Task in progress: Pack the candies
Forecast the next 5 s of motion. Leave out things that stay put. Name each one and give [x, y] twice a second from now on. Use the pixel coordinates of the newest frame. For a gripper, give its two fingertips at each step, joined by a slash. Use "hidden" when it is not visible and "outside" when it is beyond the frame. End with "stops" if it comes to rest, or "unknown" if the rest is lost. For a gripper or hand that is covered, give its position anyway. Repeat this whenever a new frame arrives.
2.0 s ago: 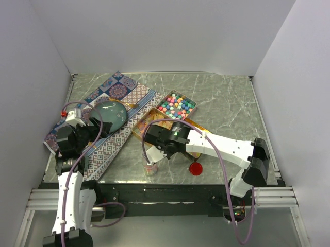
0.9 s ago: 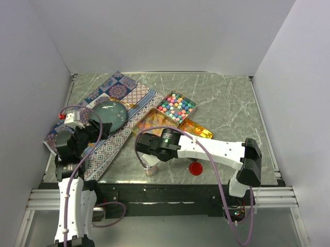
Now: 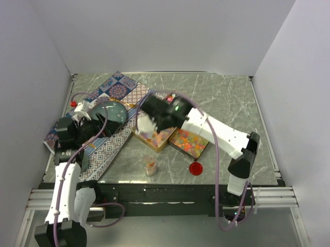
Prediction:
metal scoop: hidden [146, 120] [148, 113] [152, 107] [153, 107] [155, 108] [155, 108] [169, 102] [189, 99] [191, 104] hidden
robot's left gripper: [110, 123]/[121, 123] [128, 116]/[134, 115] [139, 107]/[142, 106] [145, 109]/[145, 108] [146, 110]/[146, 109] [149, 110]/[149, 110] [149, 110]/[149, 110] [134, 98]/[142, 94] [118, 102]/[129, 100] [117, 107]/[128, 104] [118, 110]/[128, 107]
robot's right gripper: [172, 117]/[171, 115] [168, 115]/[167, 113] [163, 112]/[163, 110] [162, 110]/[163, 106] [168, 106]/[171, 98] [166, 112]/[167, 105] [166, 111]/[167, 109] [176, 102]/[177, 101] [199, 95]/[199, 93] [203, 108]/[203, 106] [203, 103]/[203, 101]

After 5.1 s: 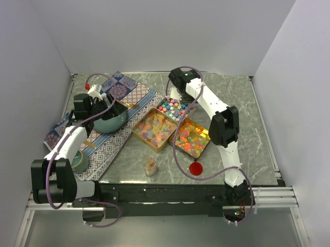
metal scoop: hidden hidden hidden hidden [172, 108] [172, 103] [173, 96] [171, 101] [166, 130] [162, 151] [158, 153]
robot's left gripper: [117, 111]/[127, 108] [116, 109]/[126, 107] [118, 113]/[127, 110] [118, 113]/[128, 110] [118, 112]/[128, 109] [118, 111]/[128, 108] [117, 109]/[127, 107] [114, 107]/[125, 106] [108, 109]/[122, 105] [105, 116]/[119, 113] [102, 116]/[117, 114]
robot's right gripper: [203, 101]/[203, 100] [195, 100]/[195, 99] [191, 108]/[191, 107] [185, 107]/[184, 106] [184, 110]/[184, 108] [184, 112]/[185, 111] [183, 106]/[183, 105] [182, 105]/[182, 103] [181, 131]/[181, 129] [184, 141]/[183, 139] [182, 141]/[181, 139]

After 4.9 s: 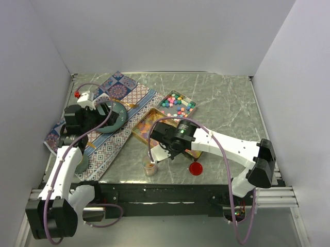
metal scoop: [159, 153] [155, 155] [154, 156] [153, 157] [153, 158] hidden hidden [151, 127] [157, 120] [186, 123] [205, 131]
robot's left gripper: [103, 116]/[118, 114] [101, 116]/[115, 113] [101, 115]/[115, 113] [101, 115]/[115, 113] [101, 114]/[115, 112] [108, 116]/[120, 114] [126, 121]/[135, 123] [139, 116]/[146, 119] [144, 116]/[151, 116] [142, 96]/[149, 97] [137, 101]/[146, 101]
robot's right gripper: [182, 141]/[181, 140] [177, 137]/[175, 136] [177, 136]/[176, 134] [177, 134]/[176, 132] [177, 132]/[176, 131] [181, 130]/[180, 128] [186, 129]/[186, 127] [170, 122]/[170, 120] [167, 116]/[167, 114] [196, 120]/[196, 118] [214, 129]/[214, 127]

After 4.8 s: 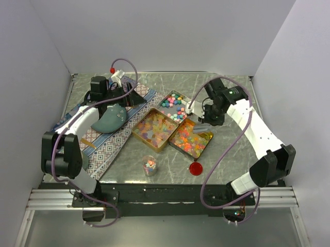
metal scoop: [204, 128] [207, 137] [198, 134] [194, 136] [189, 138] [184, 139] [182, 139] [182, 140] [183, 139] [181, 133] [173, 136]
robot's left gripper: [139, 101]/[147, 101] [137, 101]/[145, 101] [137, 104]/[146, 103] [137, 107]/[145, 105] [135, 110]/[144, 108] [135, 112]/[144, 110] [134, 112]/[143, 111] [132, 111]/[142, 111] [130, 113]/[141, 114] [129, 110]/[139, 111] [117, 102]/[130, 103]
robot's right gripper: [213, 125]/[213, 123] [216, 135]/[216, 133] [211, 132]/[211, 131] [206, 129]/[205, 127] [200, 133]/[199, 131] [195, 136]/[195, 135] [193, 140]/[193, 138] [196, 137]/[196, 135] [197, 143]/[197, 142] [197, 137]/[197, 135] [189, 136]/[189, 134]

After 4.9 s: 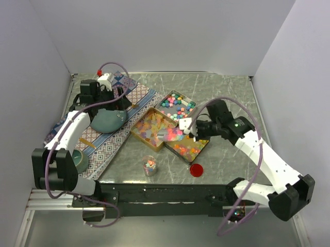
metal scoop: [174, 134] [164, 149] [161, 154] [159, 156] [157, 157] [156, 158] hidden [209, 116] [213, 121] [219, 122] [218, 122]
robot's left gripper: [118, 103]/[131, 103] [111, 108]/[125, 107] [106, 110]/[121, 110] [106, 112]/[121, 111] [107, 112]/[122, 111] [108, 111]/[123, 111] [108, 111]/[123, 110] [109, 109]/[123, 110] [113, 121]/[127, 124] [118, 119]/[130, 126] [117, 113]/[130, 120]
robot's right gripper: [190, 135]/[190, 133] [182, 145]/[181, 143] [179, 147]/[178, 146] [179, 145]/[178, 143] [177, 142]/[176, 141] [176, 142]/[175, 140] [178, 139]/[177, 138] [220, 126]/[221, 125] [221, 127]/[223, 126] [214, 131]/[225, 120] [202, 168]/[194, 152]

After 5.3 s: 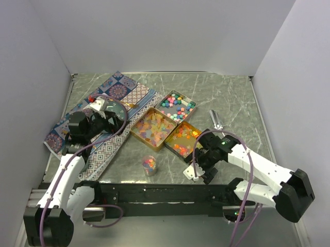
robot's left gripper: [115, 113]/[129, 121] [115, 116]/[129, 122] [114, 118]/[128, 124] [115, 118]/[128, 124] [115, 121]/[129, 126] [111, 118]/[125, 123] [106, 119]/[120, 120] [106, 120]/[121, 121] [105, 120]/[120, 120] [108, 121]/[123, 124] [107, 117]/[122, 122]
robot's right gripper: [202, 175]/[190, 162] [201, 177]/[187, 170] [203, 173]/[190, 167] [202, 173]/[191, 166] [185, 158]/[175, 147] [160, 163]/[151, 152] [153, 169]/[145, 158] [151, 166]/[143, 155] [158, 172]/[148, 156] [165, 163]/[158, 146] [163, 156]/[158, 136]

